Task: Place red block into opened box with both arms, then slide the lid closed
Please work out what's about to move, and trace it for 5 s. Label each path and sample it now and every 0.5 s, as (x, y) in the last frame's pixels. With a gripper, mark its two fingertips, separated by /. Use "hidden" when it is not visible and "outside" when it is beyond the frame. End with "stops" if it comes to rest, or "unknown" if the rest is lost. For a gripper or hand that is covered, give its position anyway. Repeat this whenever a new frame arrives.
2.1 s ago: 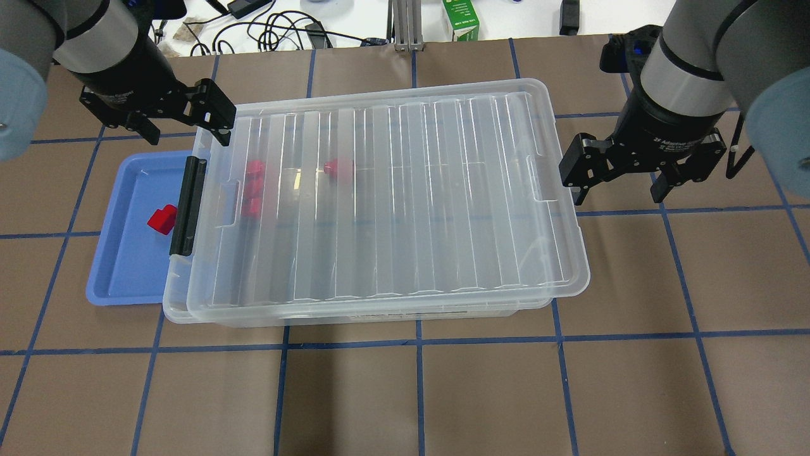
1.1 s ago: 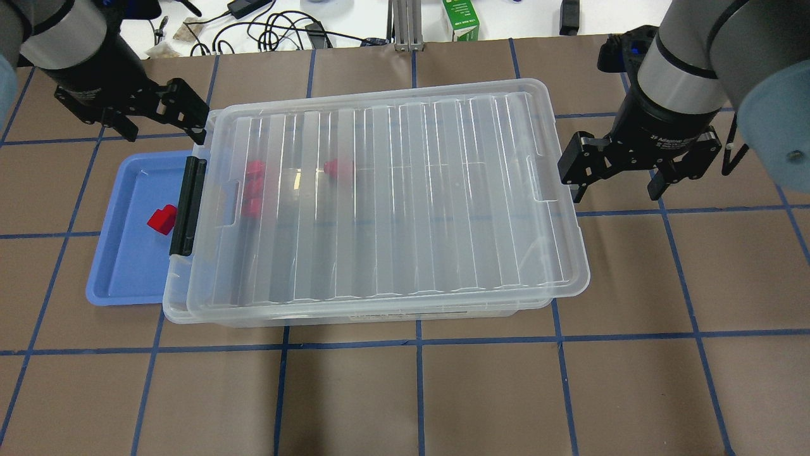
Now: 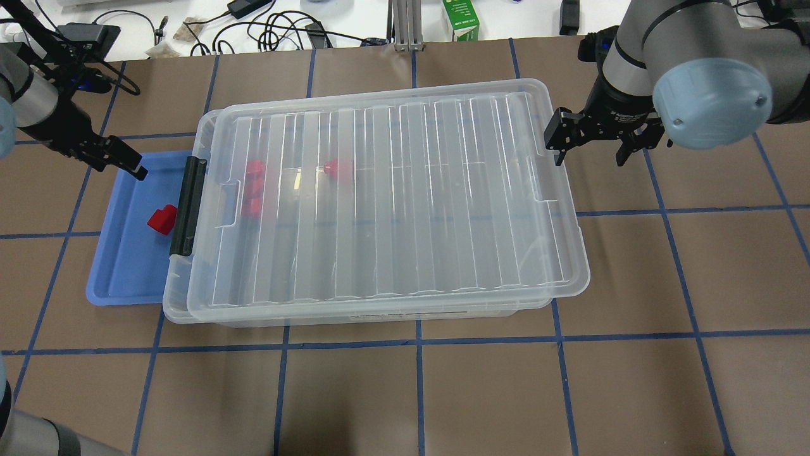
red block: (163, 219) (163, 219) (163, 219) (164, 220) (163, 220) (145, 203) (132, 170) (173, 149) (219, 173) (241, 198) (254, 211)
clear ribbed lid: (383, 199) (383, 199) (384, 199) (392, 199) (409, 198) (430, 196) (451, 195) (473, 193) (487, 193) stops
robot's left gripper: (98, 168)/(138, 175) (127, 195)/(164, 202) (136, 206)/(172, 212) (142, 211)/(173, 216) (152, 214)/(166, 216) (136, 202)/(151, 204) (112, 160)/(129, 162) (165, 131)/(185, 132) (208, 165)/(226, 166) (230, 191)/(247, 191) (241, 206)/(258, 207)
robot's right gripper: (560, 160)/(616, 161) (553, 166)/(607, 167) (552, 162)/(606, 162) (560, 157)/(613, 156) (572, 157)/(625, 155) (597, 153)/(651, 152) (615, 151)/(669, 149) (635, 150)/(689, 147) (652, 151)/(706, 148) (654, 151)/(708, 147) (655, 147)/(711, 143)

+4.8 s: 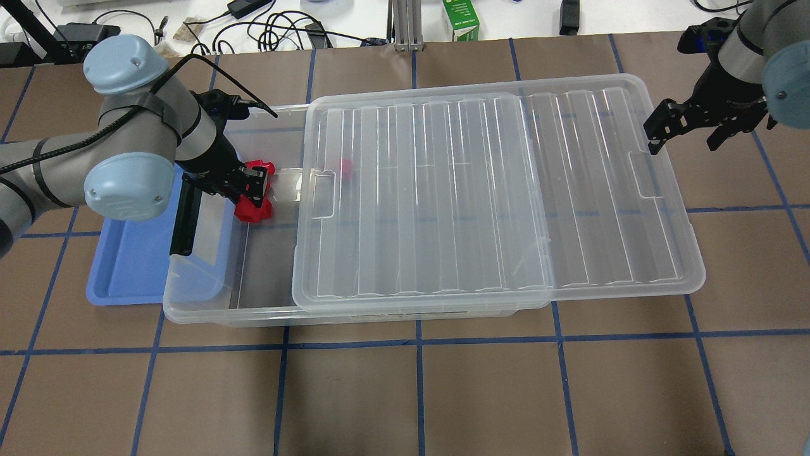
red block: (249, 208) (262, 216) (275, 224) stops
clear ribbed lid: (491, 194) (485, 195) (480, 196) (476, 196) (476, 196) (476, 196) (476, 196) (475, 196) (469, 197) (458, 198) (421, 199)
robot's left gripper: (238, 200)/(255, 201) (243, 213)/(260, 213) (233, 208)/(266, 210) (212, 185)/(259, 187) (190, 155)/(241, 156) (152, 127)/(211, 130) (132, 123)/(196, 127) (140, 130)/(205, 131) stops
robot's right gripper: (654, 149)/(708, 145) (661, 145)/(720, 141) (689, 138)/(758, 137) (697, 143)/(769, 142) (693, 146)/(760, 143) (686, 141)/(747, 136) (683, 148)/(739, 142) (669, 161)/(722, 156) (660, 167)/(712, 163) (637, 164)/(689, 164) (602, 162)/(654, 164)

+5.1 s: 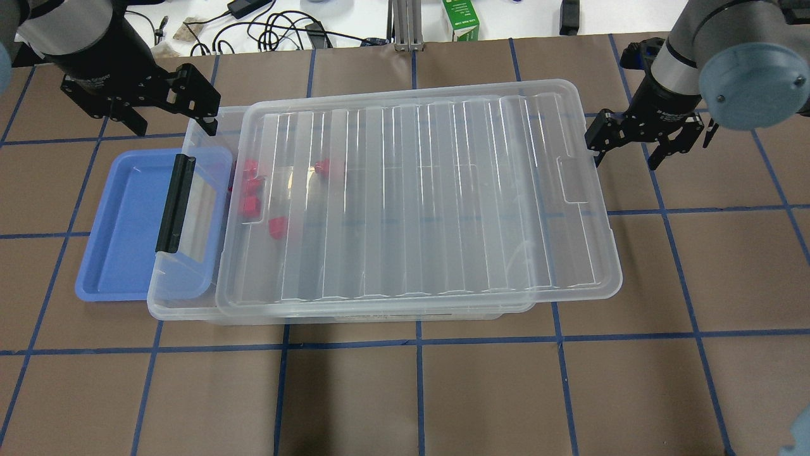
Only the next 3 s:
clear ribbed lid: (414, 199) (383, 201) (370, 201) stops
robot's right gripper: (596, 163)/(649, 165) (567, 166)/(620, 170) (554, 166)/(607, 170) (561, 141)/(617, 145) (577, 124)/(643, 129) (572, 142)/(644, 146) (577, 159)/(651, 163)

